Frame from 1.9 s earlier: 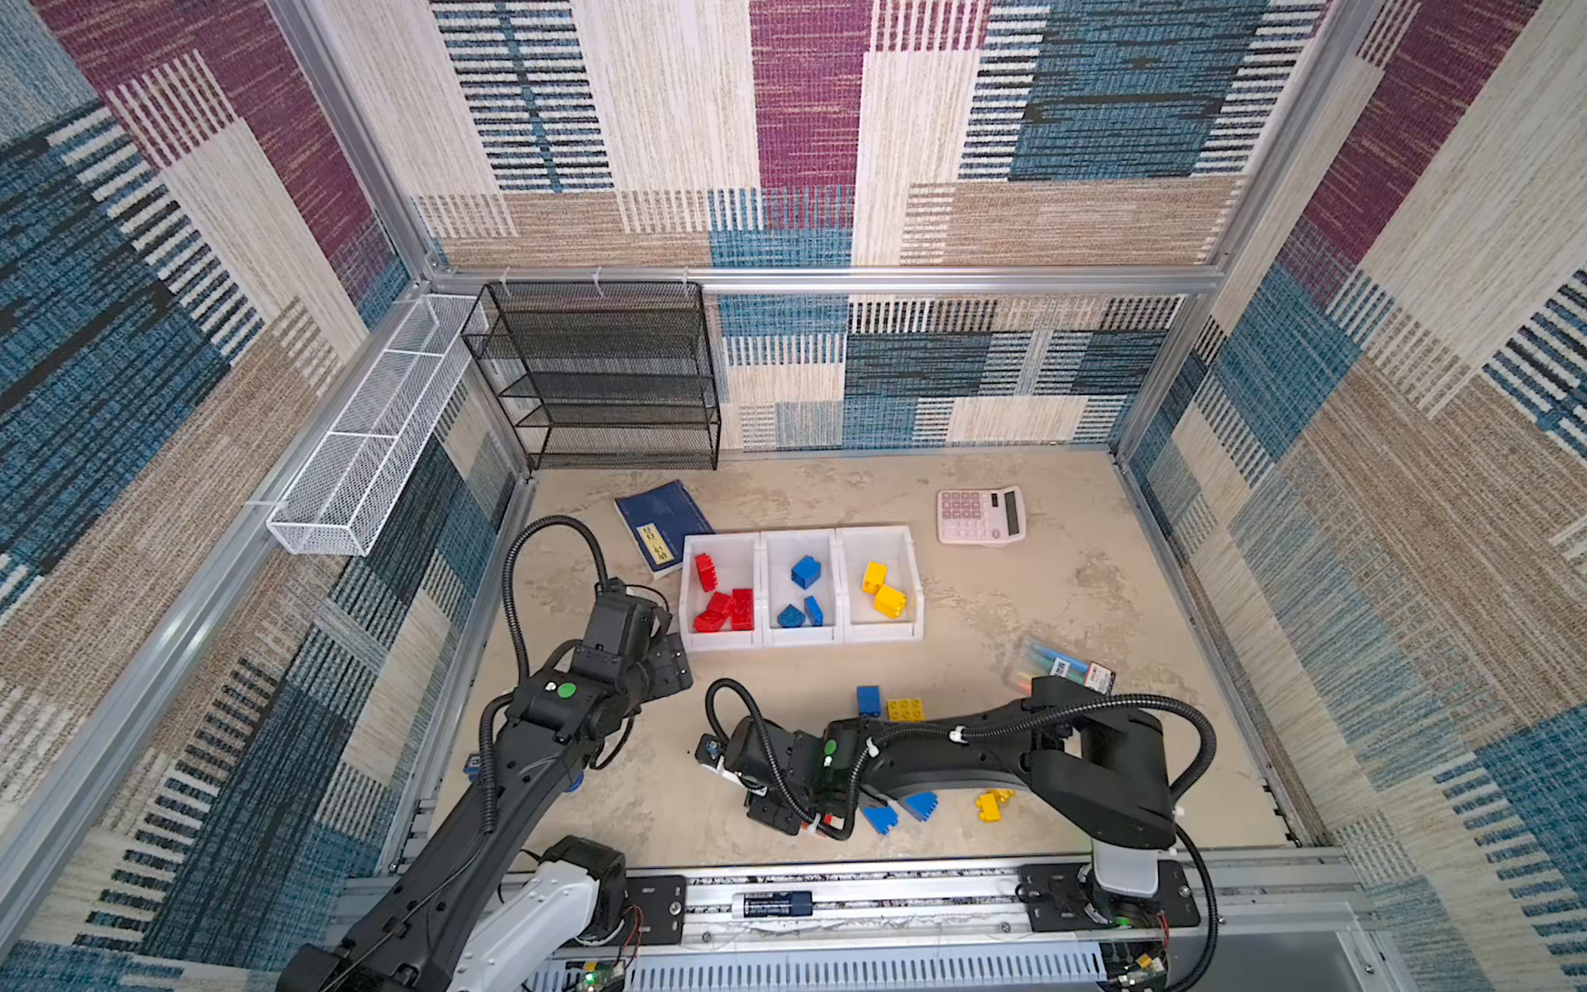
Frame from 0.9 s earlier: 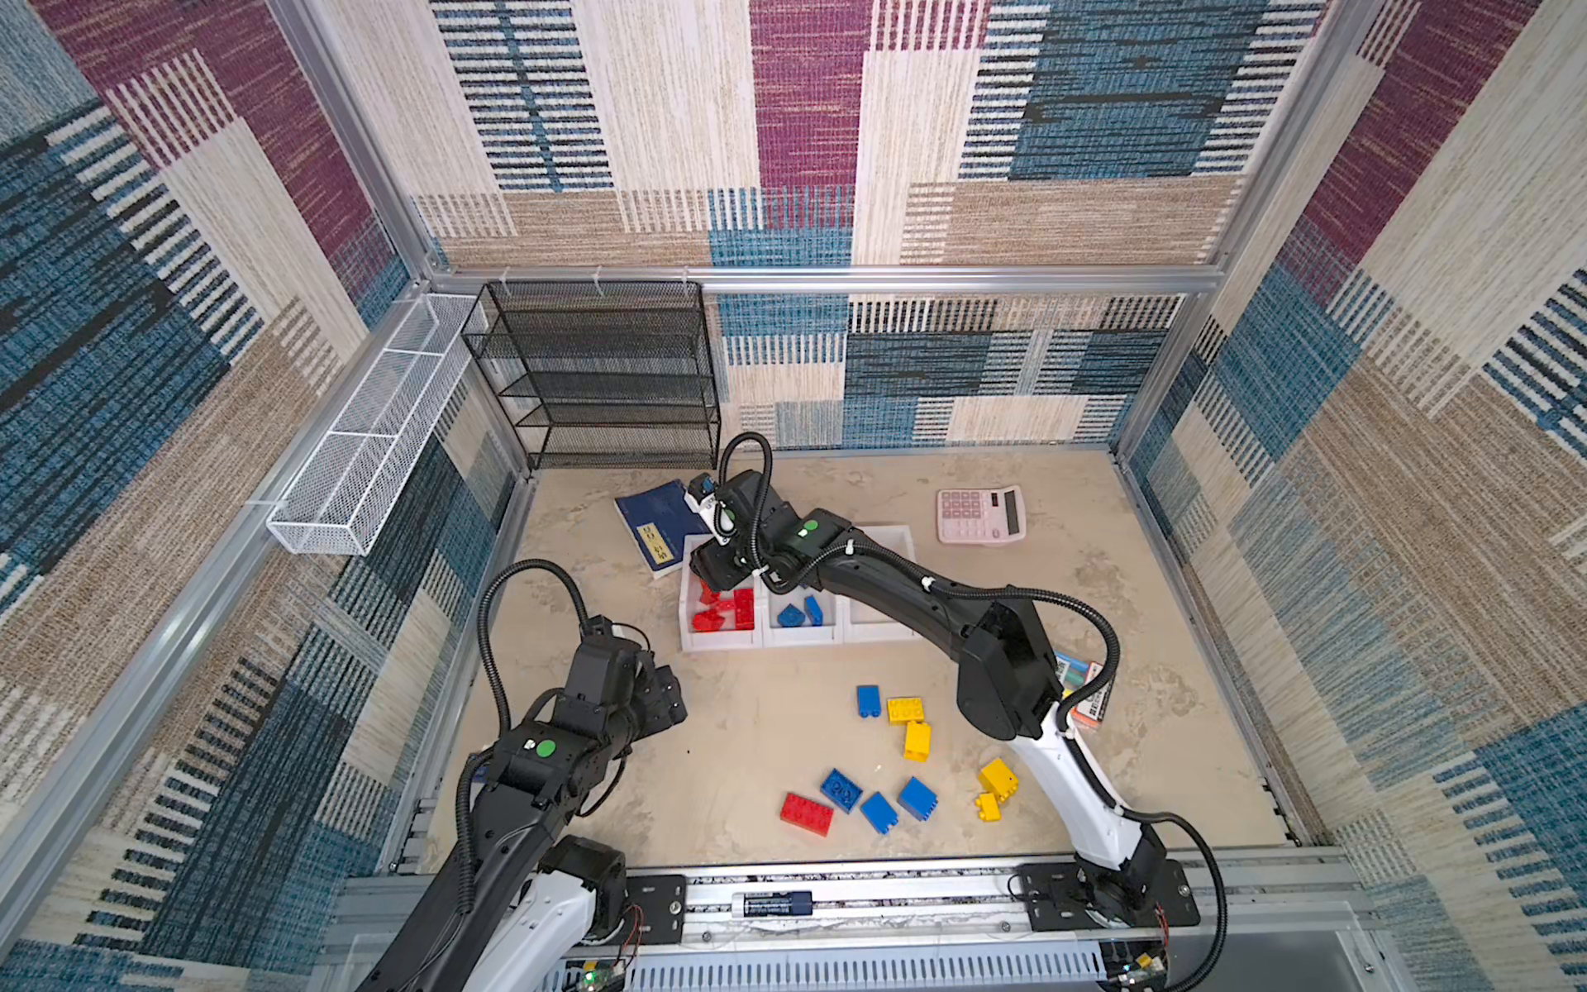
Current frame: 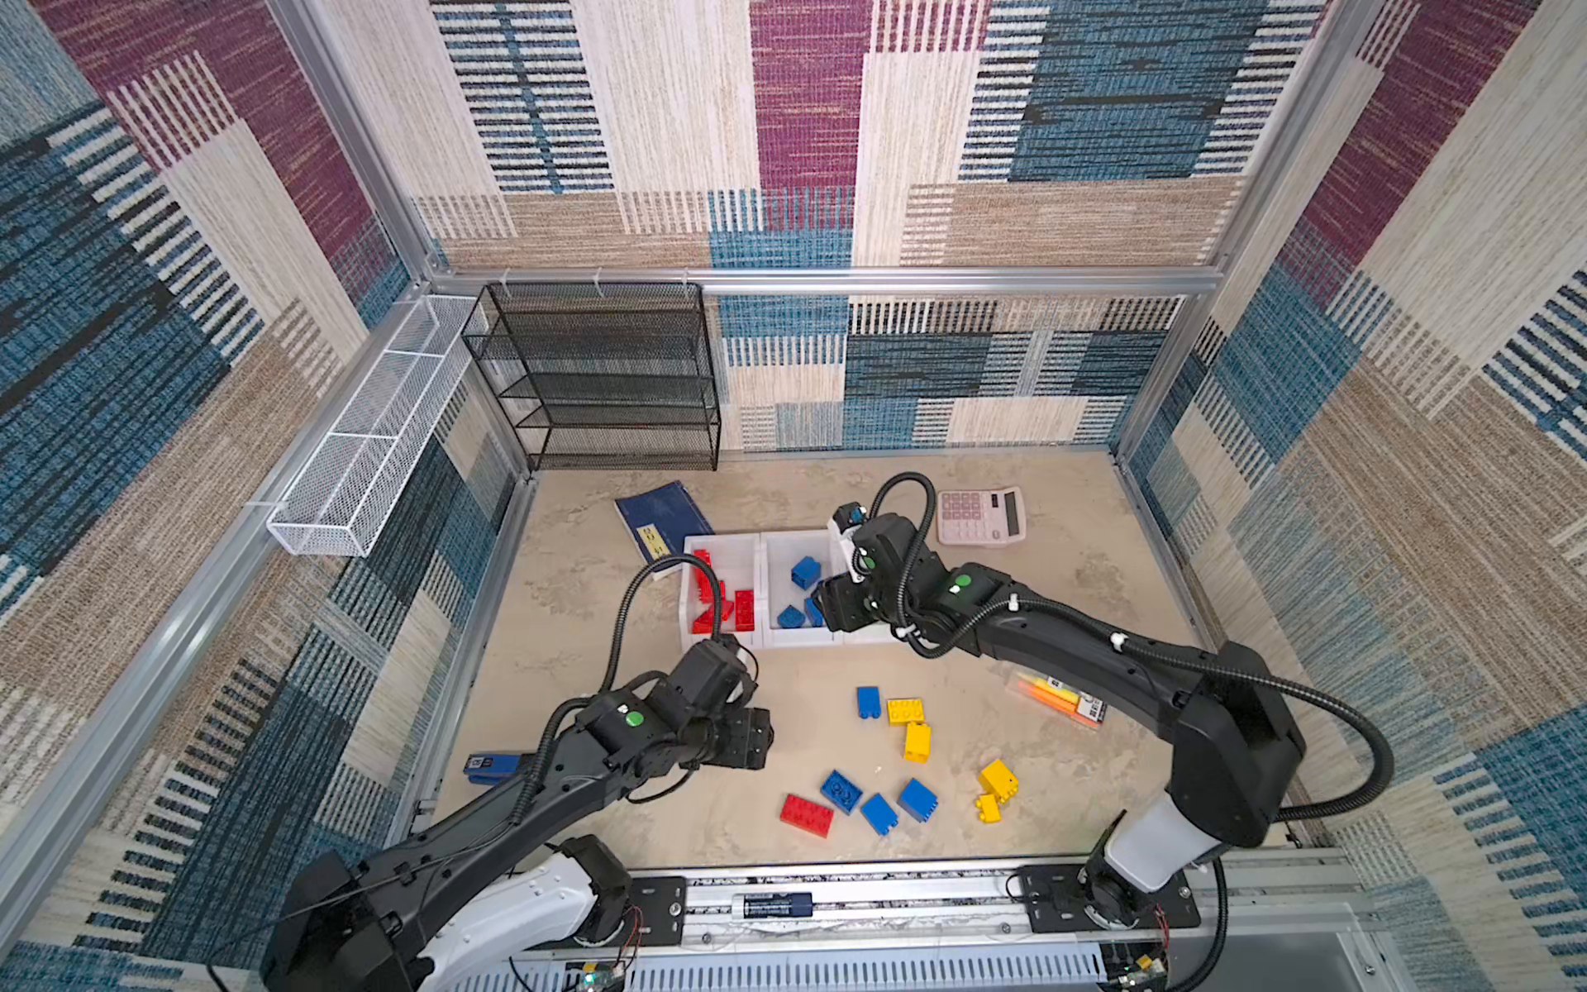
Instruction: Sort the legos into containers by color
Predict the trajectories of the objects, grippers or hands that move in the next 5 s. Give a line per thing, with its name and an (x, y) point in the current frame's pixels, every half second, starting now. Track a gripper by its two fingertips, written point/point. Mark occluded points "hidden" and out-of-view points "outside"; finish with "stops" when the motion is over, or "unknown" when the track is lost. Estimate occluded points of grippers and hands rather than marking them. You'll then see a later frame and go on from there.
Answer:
long red lego brick: (806, 813) (806, 813) hidden hidden hidden hidden hidden (731, 576) stops
robot's left gripper: (721, 732)/(772, 737) (782, 769)/(831, 795) (784, 796)/(832, 824) (790, 804)/(832, 829) (773, 758)/(815, 776) (712, 611)/(753, 611) (715, 553)/(752, 548) (710, 549)/(753, 543) (690, 596)/(734, 588) (665, 645)/(710, 629) (665, 646)/(710, 629)
robot's right gripper: (812, 598)/(852, 584) (867, 597)/(910, 592) (880, 599)/(923, 594) (887, 607)/(930, 602) (888, 609)/(932, 604) (892, 610)/(935, 607) (900, 621)/(942, 619) (902, 629)/(945, 627) (866, 678)/(904, 666) (823, 797)/(853, 769) (830, 793)/(847, 778)

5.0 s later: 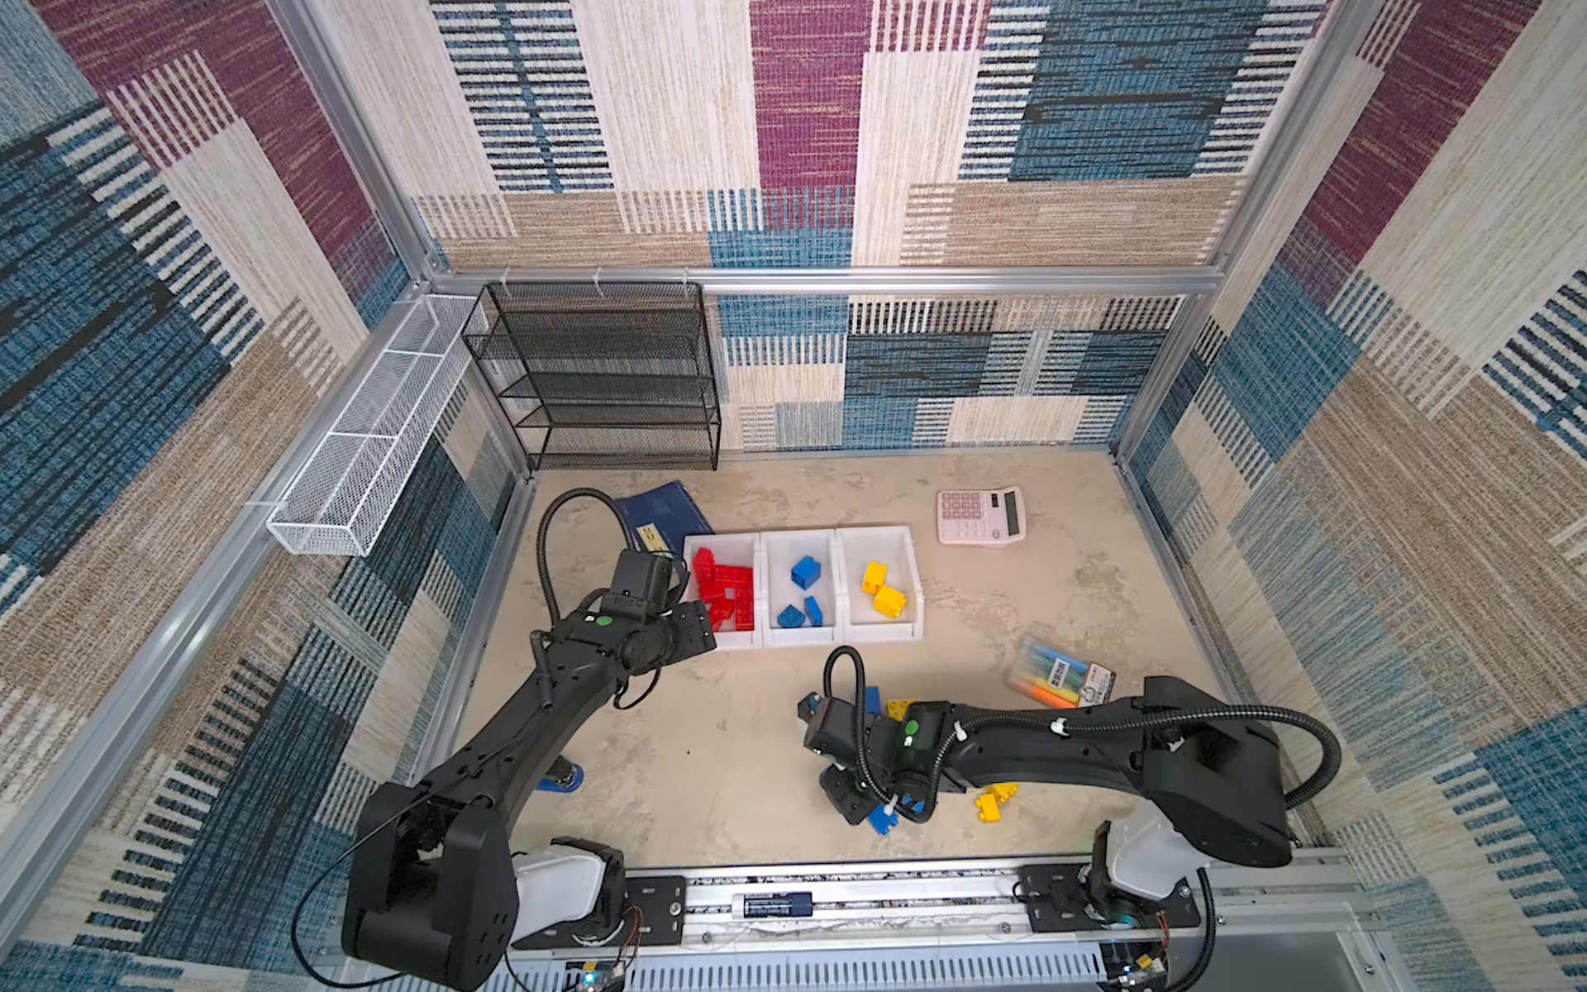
blue lego brick: (868, 702) (868, 702) (868, 702) (868, 702) (868, 702) (868, 702) (863, 702) hidden (796, 593) hidden (796, 593)
robot's left gripper: (665, 645)/(710, 629) (666, 657)/(710, 639) (666, 667)/(710, 649) (675, 672)/(719, 654) (780, 673)/(826, 674) (850, 685)/(891, 693) (855, 699)/(873, 704) (797, 596)/(816, 597) (790, 571)/(824, 573) (778, 588)/(814, 590) (744, 629)/(782, 627)
robot's right gripper: (832, 796)/(848, 780) (796, 606)/(813, 595) (772, 580)/(806, 562) (797, 587)/(835, 568) (907, 599)/(951, 596) (937, 613)/(982, 614) (944, 624)/(989, 625) (948, 622)/(993, 624) (950, 626)/(995, 629) (950, 639)/(994, 642) (927, 682)/(966, 683)

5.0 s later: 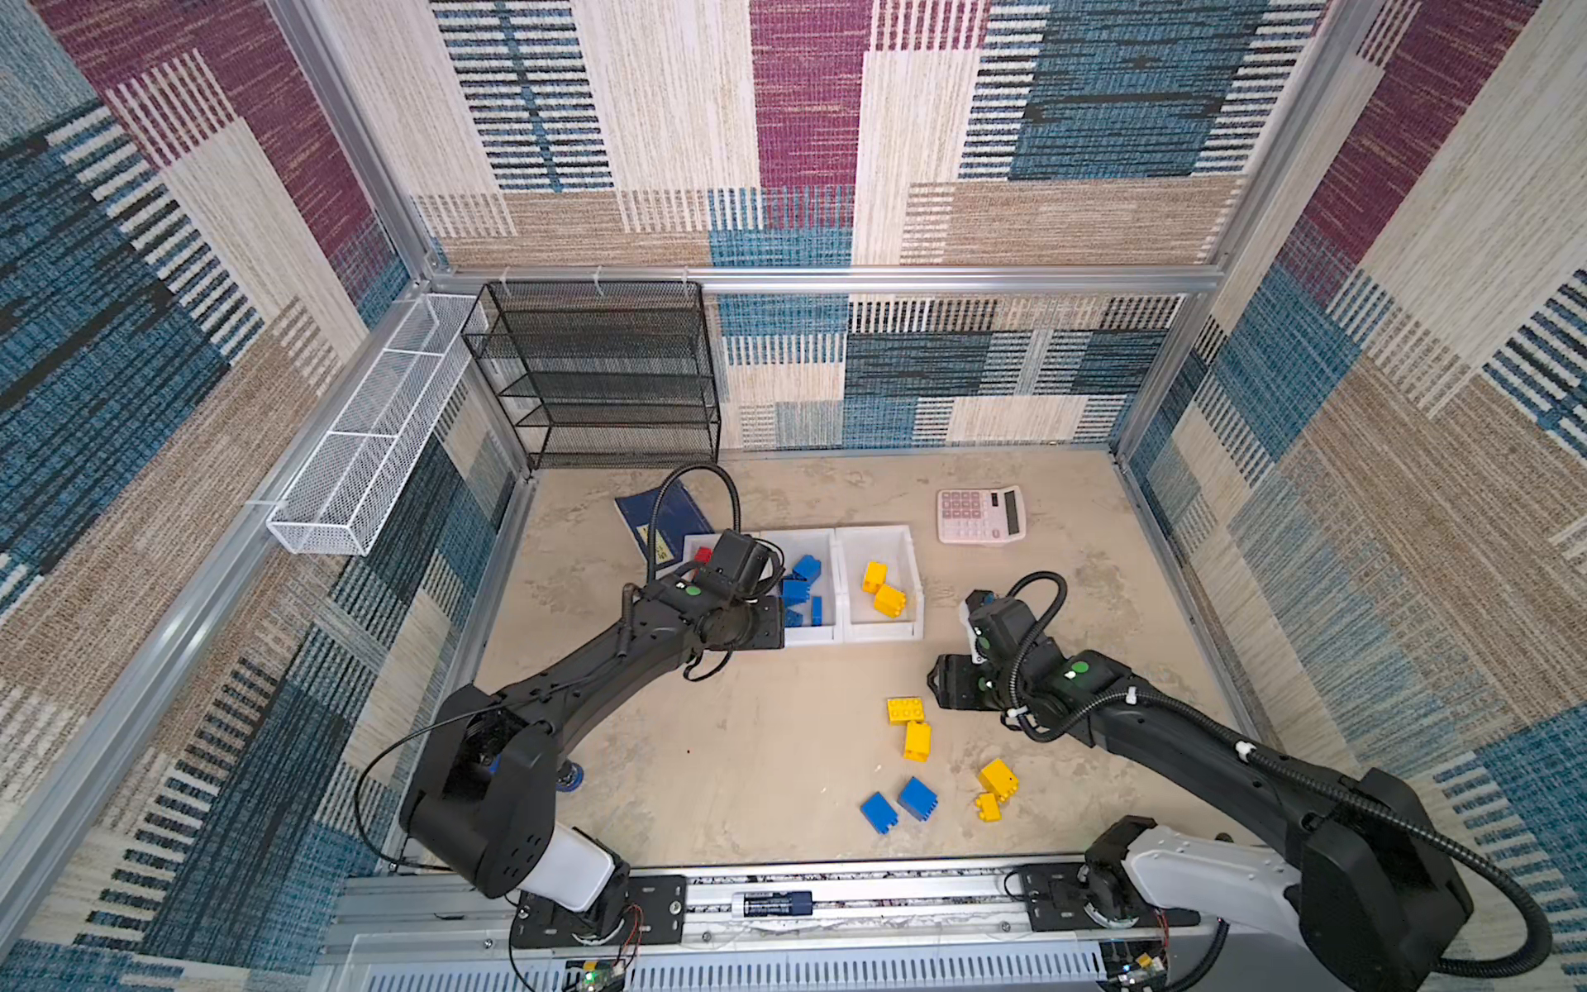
yellow lego brick: (905, 709) hidden hidden hidden (863, 605) stops
yellow lego brick: (917, 739) (917, 739) (917, 739) (917, 739) (917, 739) (917, 739) (917, 740) (916, 741) (915, 742) hidden (868, 598)
robot's left gripper: (744, 629)/(782, 627) (736, 638)/(774, 636) (736, 639)/(774, 635) (728, 649)/(767, 645) (727, 655)/(765, 650) (728, 655)/(766, 650) (827, 680)/(865, 690) (905, 726)/(940, 749) (915, 736)/(934, 749) (890, 616)/(909, 624) (874, 568)/(902, 577)
robot's right gripper: (927, 682)/(966, 683) (884, 717)/(921, 710) (885, 674)/(914, 668) (864, 591)/(892, 586) (857, 590)/(897, 583) (861, 592)/(902, 584) (940, 585)/(984, 588) (979, 598)/(1023, 608) stops

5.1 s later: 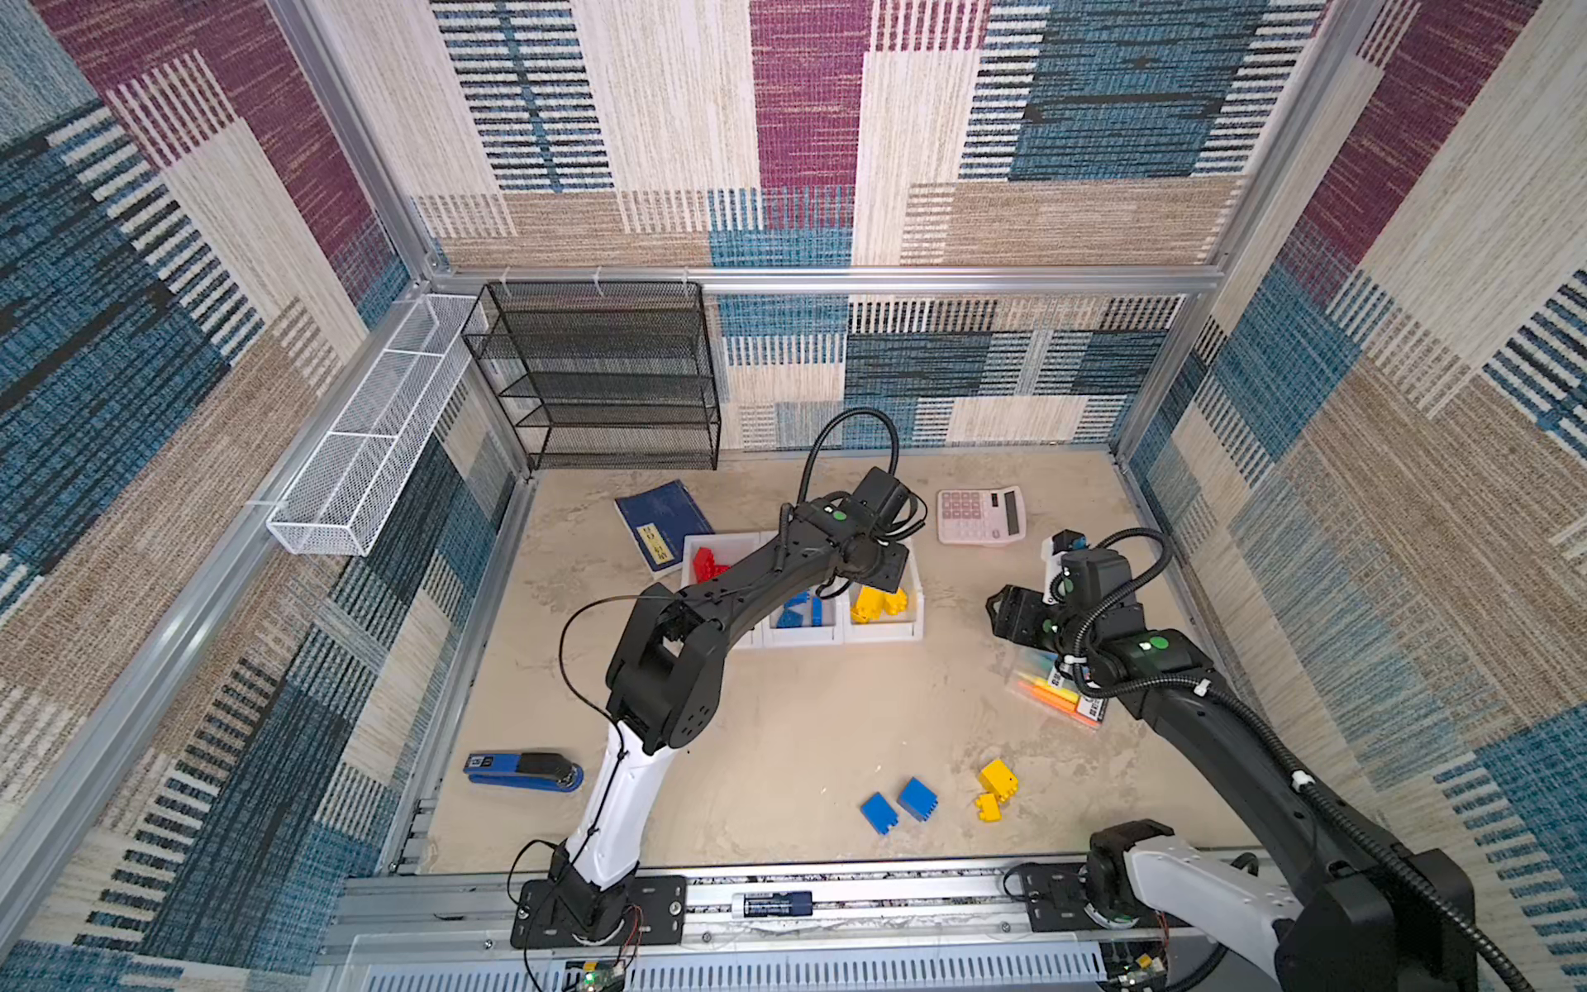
blue lego brick: (917, 799) (917, 799) (917, 799) hidden hidden hidden (798, 588) stops
robot's left gripper: (866, 565)/(899, 575) (827, 570)/(862, 579) (739, 612)/(777, 612) (729, 623)/(767, 620) (728, 634)/(766, 630) (728, 632)/(766, 629) (706, 653)/(745, 649) (699, 669)/(738, 663) (703, 671)/(742, 665) (780, 714)/(818, 726) (865, 769)/(896, 801)
robot's right gripper: (988, 603)/(1032, 614) (987, 619)/(1027, 630) (911, 710)/(950, 710) (899, 797)/(940, 785) (904, 805)/(939, 791) (881, 751)/(902, 744) (805, 594)/(824, 588) (783, 603)/(822, 590) (806, 598)/(848, 587) (902, 604)/(946, 605) (957, 624)/(1001, 635)

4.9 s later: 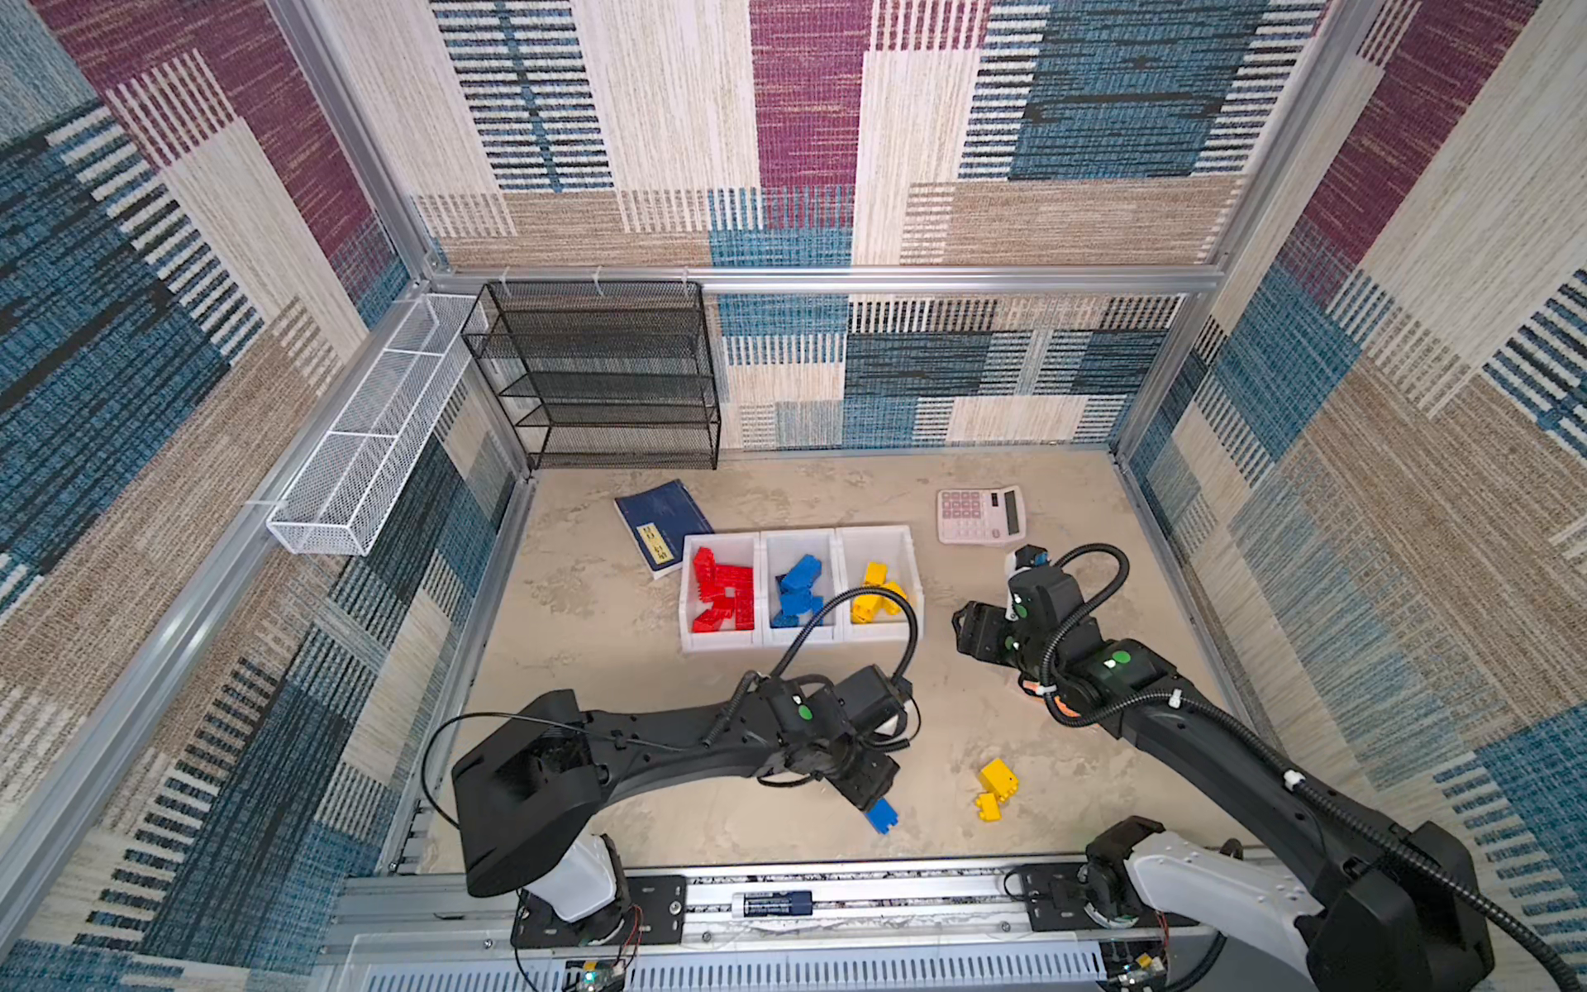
blue lego brick: (878, 811) hidden hidden hidden hidden (808, 593) stops
yellow lego brick: (999, 779) (999, 779) (999, 779) (999, 779) (999, 779) (999, 779) (999, 779) (999, 779) (997, 784) (994, 786) (965, 749)
robot's left gripper: (856, 760)/(888, 789) (881, 803)/(907, 837) (880, 801)/(899, 828) (837, 639)/(860, 654) (784, 543)/(813, 552) (772, 542)/(807, 552) (751, 565)/(788, 573) (740, 588)/(778, 595) stops
robot's right gripper: (954, 619)/(999, 629) (961, 637)/(1005, 649) (959, 640)/(1004, 652) (958, 633)/(1003, 644) (963, 631)/(1007, 643) (966, 641)/(1011, 654) (977, 692)/(1017, 708) (972, 738)/(1013, 754) (968, 765)/(1012, 777) (972, 773)/(1003, 781) (947, 730)/(970, 735)

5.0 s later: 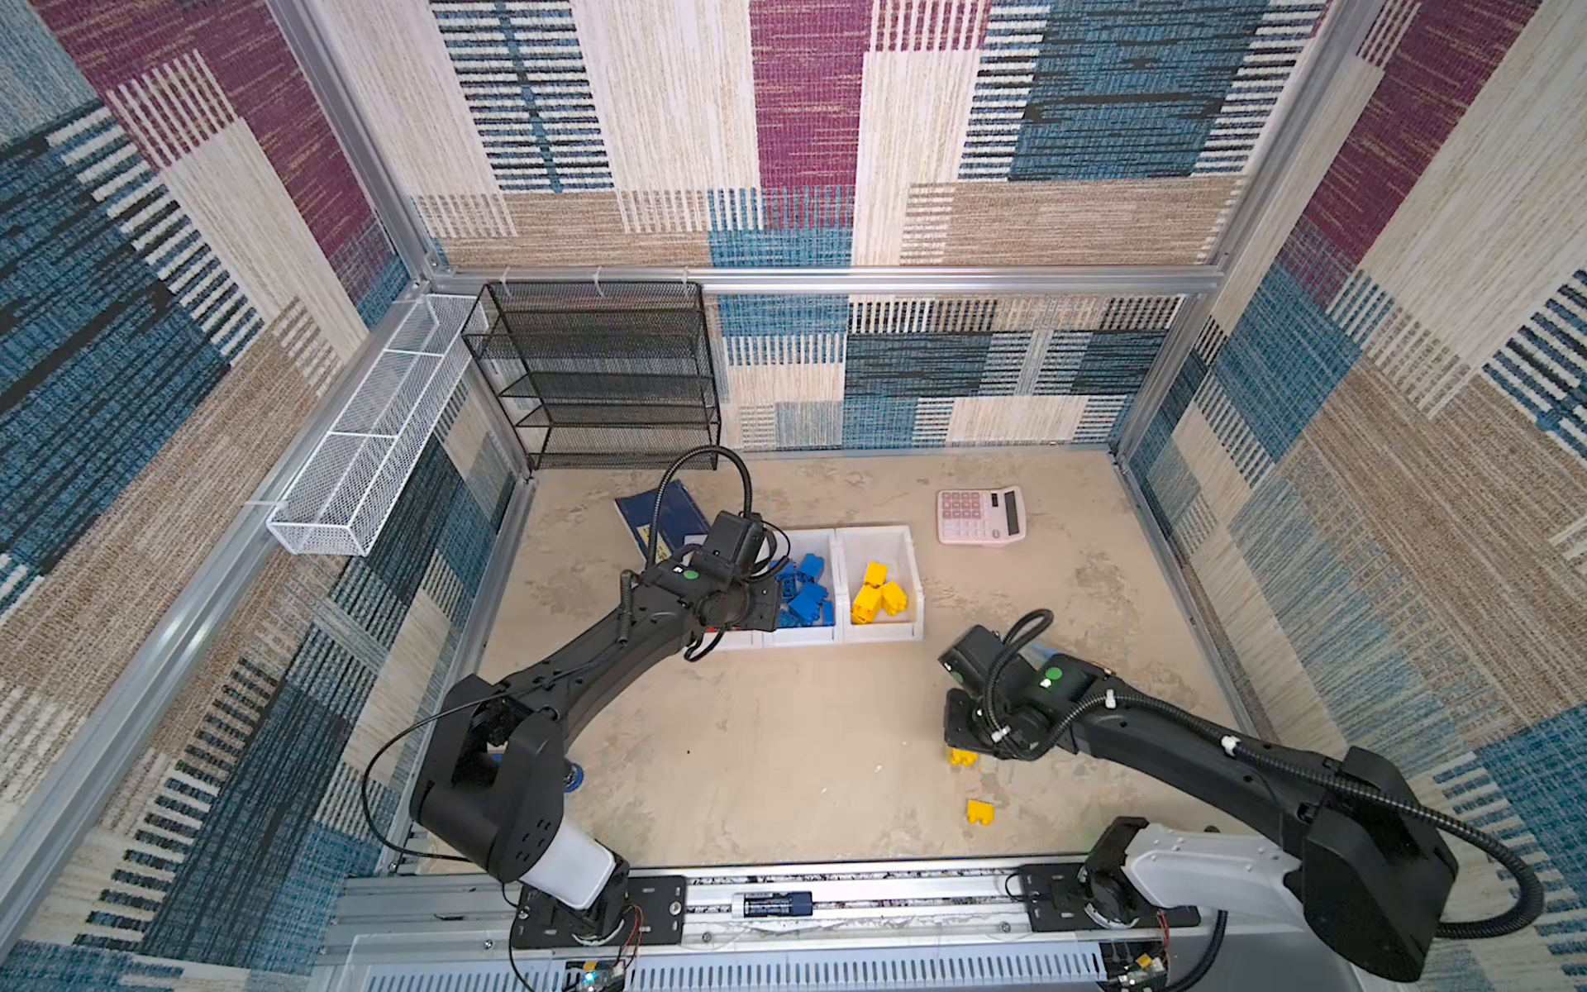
yellow lego brick: (965, 749) hidden hidden (885, 570) (885, 570) (885, 570) (885, 570) (885, 570) (885, 570) hidden (885, 570)
small yellow lego brick: (979, 811) (979, 811) (979, 811) (979, 811) (979, 811) (979, 811) hidden hidden hidden hidden (875, 580)
robot's left gripper: (738, 599)/(776, 605) (729, 622)/(768, 624) (724, 635)/(764, 635) (740, 644)/(779, 647) (876, 710)/(906, 741) (967, 777)/(980, 823) (987, 800)/(994, 839) (991, 811)/(993, 826) (935, 668)/(942, 681) (880, 548)/(889, 556) (855, 532)/(881, 552)
robot's right gripper: (947, 730)/(970, 735) (883, 553)/(903, 555) (873, 534)/(912, 533) (891, 543)/(931, 545) (991, 582)/(1030, 598) (1003, 595)/(1040, 613) (1004, 596)/(1041, 613) (1005, 599)/(1042, 616) stops

